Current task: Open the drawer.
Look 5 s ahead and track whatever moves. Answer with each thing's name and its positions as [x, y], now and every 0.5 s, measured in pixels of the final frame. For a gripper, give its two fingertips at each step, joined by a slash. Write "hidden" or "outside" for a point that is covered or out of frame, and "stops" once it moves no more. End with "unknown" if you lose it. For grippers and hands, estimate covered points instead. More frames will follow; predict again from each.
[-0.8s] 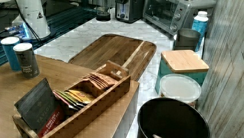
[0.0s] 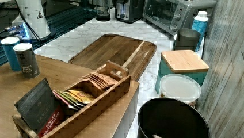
wooden drawer: hidden hidden hidden hidden hidden hidden hidden hidden [82, 81] [86, 75] [92, 67]
black robot gripper: [114, 8]/[128, 3] [108, 24]/[123, 19] [103, 38]/[118, 32] [98, 49]/[114, 41] [94, 59]/[109, 51] [93, 66]/[105, 58] [91, 72]/[101, 66] [90, 76]/[98, 71] [92, 72]/[101, 67] [97, 65]/[106, 61] [104, 55]/[112, 53]

